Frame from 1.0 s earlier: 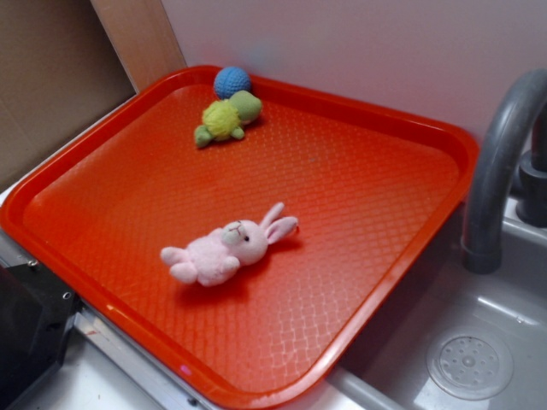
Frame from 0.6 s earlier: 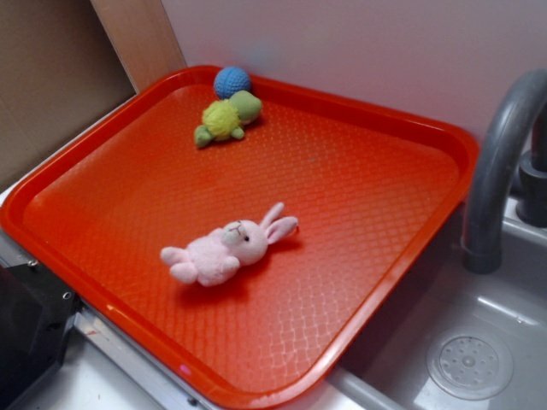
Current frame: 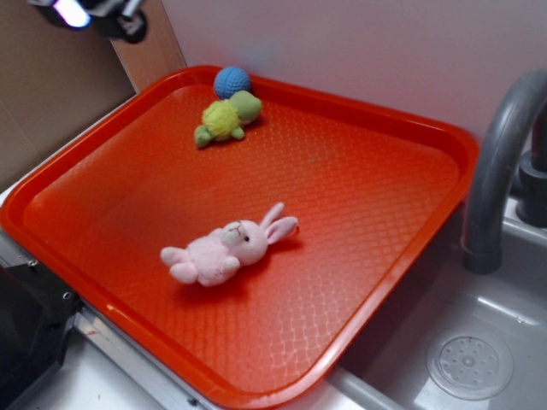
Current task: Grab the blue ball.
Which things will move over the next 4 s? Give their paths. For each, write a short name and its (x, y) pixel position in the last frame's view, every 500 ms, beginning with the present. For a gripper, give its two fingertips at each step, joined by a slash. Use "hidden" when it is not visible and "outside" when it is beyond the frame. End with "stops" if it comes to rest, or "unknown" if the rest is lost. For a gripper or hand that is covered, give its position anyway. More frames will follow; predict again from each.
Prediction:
blue ball: (232, 85) (232, 85) (232, 85) (232, 85) (232, 85) (232, 85) (232, 90) (215, 73) (186, 45)
green plush turtle: (227, 118) (227, 118) (227, 118) (227, 118) (227, 118) (234, 105) (187, 136) stops
robot's right gripper: (91, 23)/(136, 30) (143, 45)/(182, 51) (142, 46)/(181, 52) (154, 66)/(198, 69) (187, 82)/(233, 83) (208, 79)/(253, 84) (223, 93)/(261, 100) (228, 91)/(255, 98) (190, 47)/(217, 53)

